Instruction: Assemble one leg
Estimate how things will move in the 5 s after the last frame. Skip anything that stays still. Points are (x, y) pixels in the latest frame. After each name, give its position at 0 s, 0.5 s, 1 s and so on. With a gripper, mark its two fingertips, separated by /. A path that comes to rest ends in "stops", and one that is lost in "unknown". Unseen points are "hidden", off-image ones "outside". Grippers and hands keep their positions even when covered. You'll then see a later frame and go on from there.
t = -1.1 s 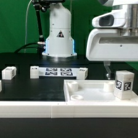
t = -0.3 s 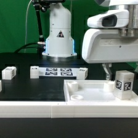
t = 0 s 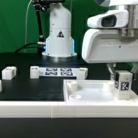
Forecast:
gripper: (117, 80)/(128, 80) (118, 80)/(130, 81) (118, 80)/(129, 82) (122, 79)/(129, 82) (117, 78)/(132, 83) (112, 78)/outside (112, 79)/outside (111, 81)/(136, 79) (118, 80)/(129, 80) (117, 80)/(130, 80) (116, 79)/(128, 81)

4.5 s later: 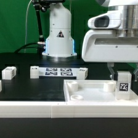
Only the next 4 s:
white table leg with tags: (123, 86) (123, 86) (122, 86) (124, 86) (124, 86) (124, 86) (124, 86) (122, 86) (118, 86)
gripper: (117, 80)/(130, 80) (116, 79)/(128, 81) (118, 79)/(126, 82) (118, 79)/(126, 82) (109, 79)/(134, 83) (108, 80)/(136, 81) (109, 81)/(134, 81) (116, 81)/(128, 81) (114, 80)/(126, 82)

